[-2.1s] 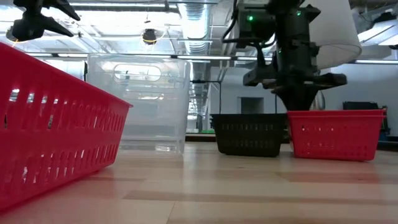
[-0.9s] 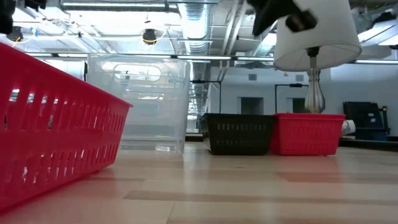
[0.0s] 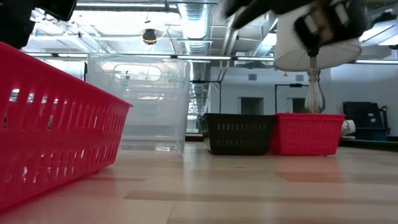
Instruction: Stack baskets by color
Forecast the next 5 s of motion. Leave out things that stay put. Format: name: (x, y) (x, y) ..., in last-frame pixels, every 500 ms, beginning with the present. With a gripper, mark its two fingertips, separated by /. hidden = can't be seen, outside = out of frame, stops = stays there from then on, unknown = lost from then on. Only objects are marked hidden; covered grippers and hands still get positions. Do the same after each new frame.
red slotted basket: (44, 128) (44, 128) (47, 132) (84, 118) (177, 3) (345, 1) (359, 19) (363, 39) (341, 55) (318, 66) (305, 75)
robot's left gripper: (18, 47)/(23, 27) (32, 49)/(36, 30) (39, 50)/(45, 31) (41, 50)/(47, 31) (44, 50)/(50, 31) (50, 50)/(56, 32) (68, 44)/(77, 26) (78, 43)/(90, 26) (80, 42)/(91, 24) stops
robot's right gripper: (215, 22)/(226, 35) (95, 94)/(126, 117) (99, 122)/(136, 142) (120, 130)/(122, 132) outside outside outside (386, 47)/(387, 47) (346, 63)/(347, 64) (313, 68)/(314, 68) (301, 79)/(302, 80)

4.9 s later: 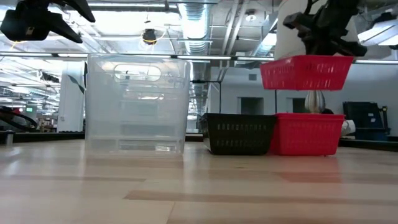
red slotted basket: (307, 73) (301, 85) (295, 98) (293, 107) (295, 115) (298, 115) (290, 124) stops
nested red slotted baskets: (303, 134) (303, 134) (303, 134) (299, 134) (297, 134) (296, 125) (290, 133) stops
nested black slotted baskets: (239, 134) (239, 134) (239, 134) (234, 134) (231, 134) (231, 134) (225, 134) stops
robot's left gripper: (82, 42)/(93, 24) (84, 41)/(95, 24) (84, 41)/(95, 23) (83, 41)/(94, 23) (83, 41)/(94, 23) (83, 41)/(94, 23) (83, 41)/(93, 23) outside outside outside outside
robot's right gripper: (305, 76)/(306, 77) (290, 91)/(292, 92) (291, 95)/(292, 95) (292, 105)/(293, 106) (294, 117)/(297, 118) (297, 128)/(301, 129) (291, 117)/(302, 122) (282, 72)/(297, 85) (287, 58)/(300, 73) stops

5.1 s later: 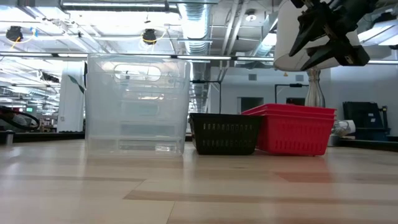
nested red slotted baskets: (290, 133) (290, 133) (290, 133) (292, 133) (294, 133) (297, 133) stops
nested black slotted baskets: (225, 134) (225, 134) (225, 134) (229, 134) (232, 133) (235, 133) stops
black slotted basket: hidden hidden hidden hidden hidden (193, 50) (121, 28) (167, 89) (189, 127) (211, 136) (216, 137)
tall clear plastic bin: (137, 104) (137, 104) (137, 104) (144, 105) (151, 106) (157, 107) stops
robot's left gripper: outside outside outside outside (54, 103)/(54, 103) (171, 77)/(171, 77) (99, 50)/(99, 50) (104, 133)/(104, 133) (133, 139)/(137, 137) (135, 117)/(171, 88) (112, 82)/(145, 55)
robot's right gripper: (289, 57)/(301, 72) (290, 57)/(302, 72) (291, 55)/(303, 70) (289, 45)/(299, 61) (312, 35)/(325, 55) (281, 30)/(296, 58) (284, 29)/(300, 56) (289, 26)/(305, 54) (293, 33)/(312, 61) (282, 48)/(312, 83) (251, 80)/(287, 111)

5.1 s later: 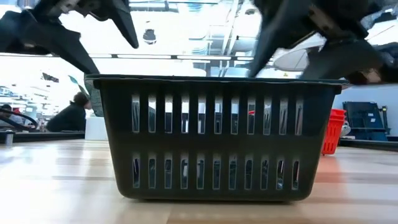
black slotted basket: (216, 137) (228, 87) (240, 36) (261, 57) (218, 78) (232, 65) (243, 92) (231, 101) (230, 106) (234, 99) (235, 100)
tall clear plastic bin: (160, 108) (160, 108) (160, 108) (160, 108) (138, 107) (125, 107) stops
robot's left gripper: (102, 77)/(135, 50) (68, 58)/(99, 30) (37, 52)/(66, 22) (29, 40)/(58, 7) (27, 41)/(56, 10) (25, 41)/(54, 9) stops
robot's right gripper: (248, 85)/(284, 116) (263, 125)/(280, 136) (237, 52)/(238, 53) (273, 49)/(273, 49) (229, 75)/(229, 75) (244, 61)/(244, 61) (254, 84)/(254, 84) (243, 96)/(243, 96) (242, 96)/(244, 97) (243, 95)/(247, 97) (245, 95)/(249, 98)

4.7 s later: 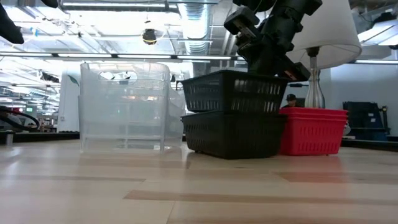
red slotted basket: (303, 127) (303, 127) (303, 127) (303, 127) (303, 127) (303, 127) (303, 127) (303, 127) (302, 127) (300, 126) (285, 126)
nested red slotted baskets: (303, 134) (303, 134) (303, 134) (303, 134) (303, 134) (303, 134) (303, 134) (303, 134) (302, 134) (300, 134) (285, 134)
nested black slotted baskets: (234, 135) (234, 135) (233, 135) (233, 135) (232, 134) (231, 134) (231, 134) (230, 134) (228, 134) (227, 134) (209, 134)
black slotted basket: (235, 93) (234, 105) (234, 116) (233, 126) (232, 127) (231, 128) (231, 128) (230, 128) (228, 128) (227, 128) (209, 128)
robot's left gripper: (23, 41)/(53, 9) (22, 41)/(53, 9) (22, 41)/(53, 8) (22, 41)/(54, 9) (28, 44)/(61, 14) (35, 45)/(68, 16) (35, 46)/(68, 17) (35, 46)/(67, 16) stops
robot's right gripper: (245, 93)/(248, 96) (247, 107)/(253, 111) (239, 109)/(250, 115) (225, 105)/(228, 108) (218, 129)/(219, 129) (219, 128)/(220, 128) (256, 98)/(256, 98) (313, 115)/(313, 115) (298, 123)/(298, 123) (278, 128)/(278, 128) (257, 121)/(258, 121)

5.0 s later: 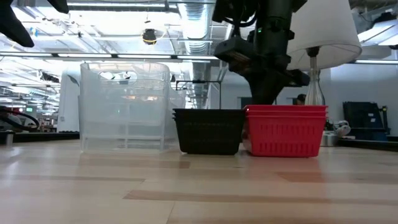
red slotted basket: (285, 126) (294, 126) stops
nested red slotted baskets: (285, 134) (294, 134) stops
robot's left gripper: (34, 45)/(64, 15) (38, 45)/(68, 15) (42, 38)/(69, 8) outside outside outside outside outside outside (40, 8)/outside (92, 43)/(67, 27)
robot's right gripper: (257, 121)/(258, 121) (307, 121)/(308, 121) (294, 84)/(295, 84) outside outside outside outside outside (352, 1)/(349, 3) (337, 20)/(335, 22) (320, 40)/(318, 41)

